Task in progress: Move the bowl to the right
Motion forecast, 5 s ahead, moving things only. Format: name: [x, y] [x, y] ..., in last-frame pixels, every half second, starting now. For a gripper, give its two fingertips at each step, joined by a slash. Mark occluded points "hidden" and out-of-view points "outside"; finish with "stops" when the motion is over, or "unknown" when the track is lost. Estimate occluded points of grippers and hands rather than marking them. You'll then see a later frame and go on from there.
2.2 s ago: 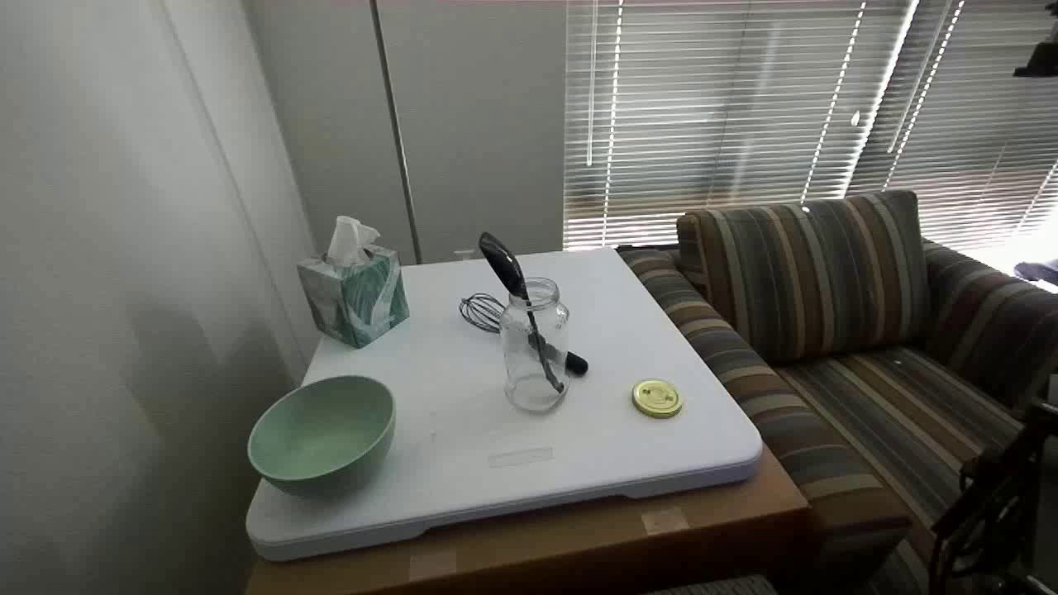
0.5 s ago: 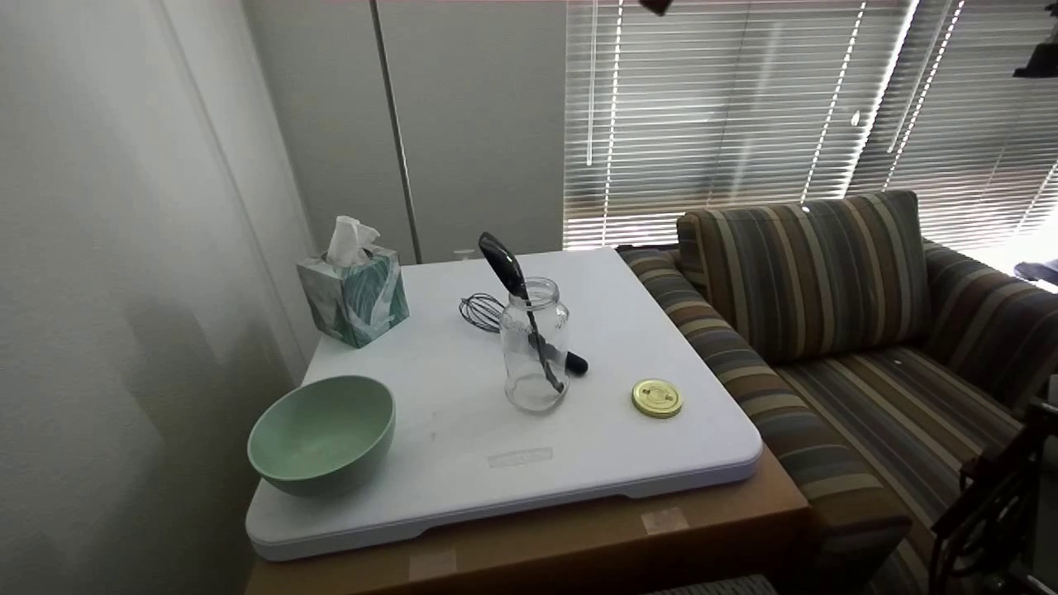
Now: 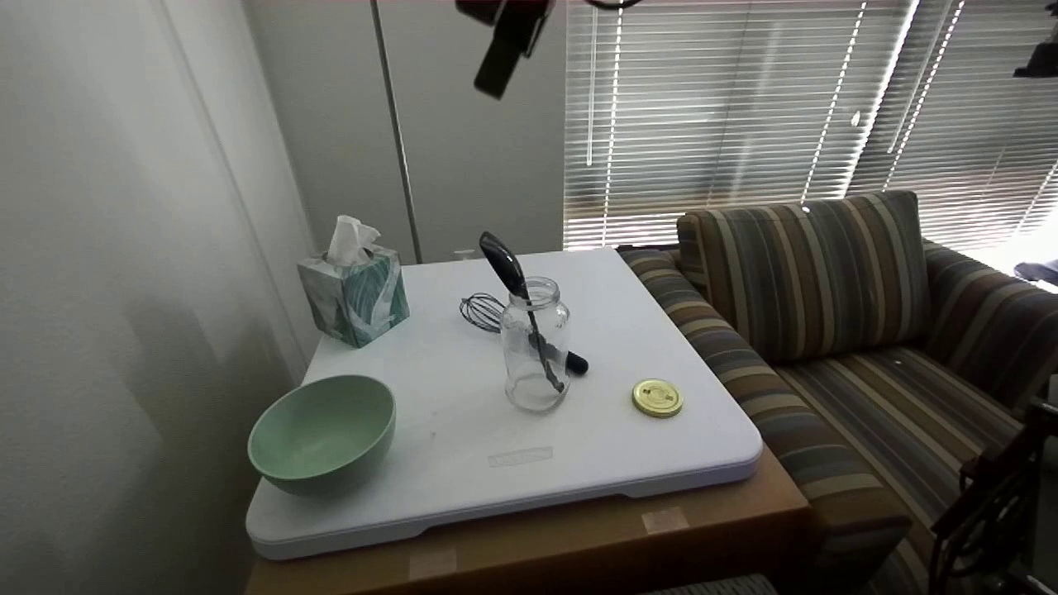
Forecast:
gripper: [489, 85]/[479, 19] [454, 110]/[439, 50] [453, 234]/[453, 246] [428, 294]/[427, 331] [380, 344]/[374, 390] [347, 422]/[340, 492] [315, 436]/[303, 515] [315, 430]/[302, 508] [322, 430]/[306, 508] [325, 434]/[305, 513] [328, 436]/[302, 517]

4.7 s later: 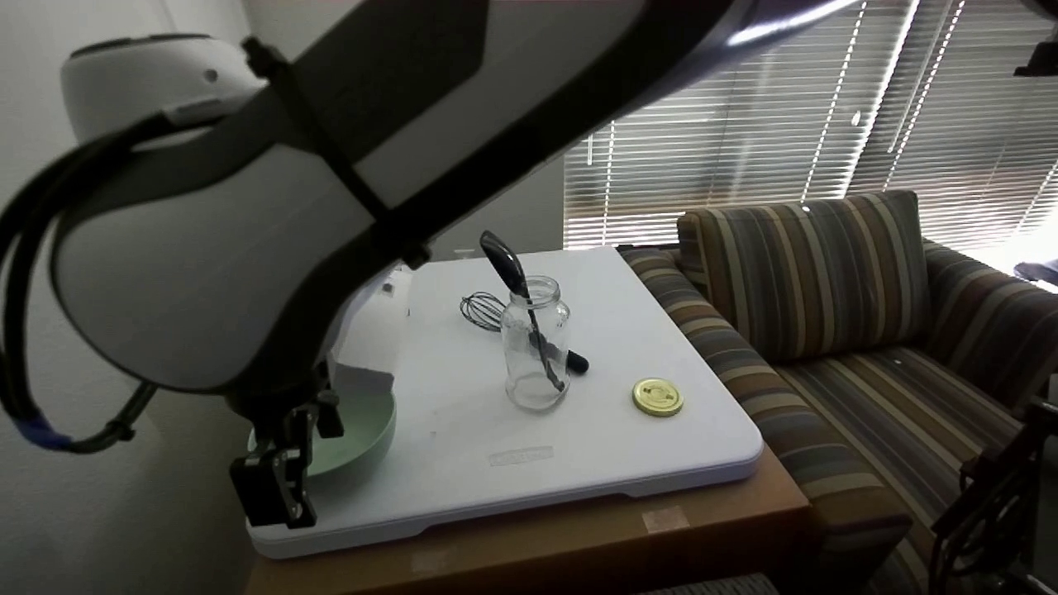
green bowl: [322, 435] [322, 435] [322, 435] hidden hidden [364, 395] [365, 371] [346, 330] [322, 278] [310, 227] [379, 190]
gripper: [328, 435]/[304, 515] [328, 436]/[301, 517] [362, 428]/[349, 504] [392, 436]/[385, 504] [377, 452]/[373, 484] [366, 439]/[365, 449] [368, 420]/[367, 429] [351, 370]/[350, 378] [329, 317]/[329, 326] [317, 263]/[317, 271] [351, 212]/[351, 219]

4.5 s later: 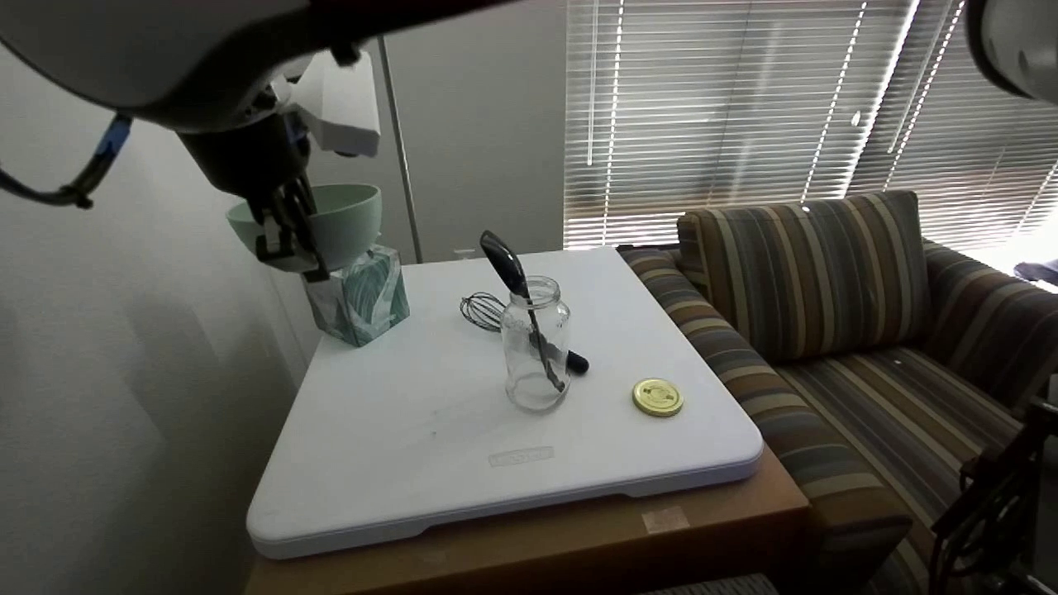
green bowl: [306, 230] [374, 193] [442, 155] [512, 132] [572, 154] [588, 189] [588, 209] [600, 231] [612, 252] [617, 263] [618, 266]
gripper: [318, 267]/[318, 275] [346, 215]/[346, 222] [414, 175]/[413, 182] [508, 155]/[506, 161] [565, 181]/[561, 187] [575, 204]/[571, 209] [573, 244]/[569, 249] [582, 259]/[578, 264] [592, 278]/[588, 282] [602, 286]/[595, 293] [605, 273]/[581, 296]

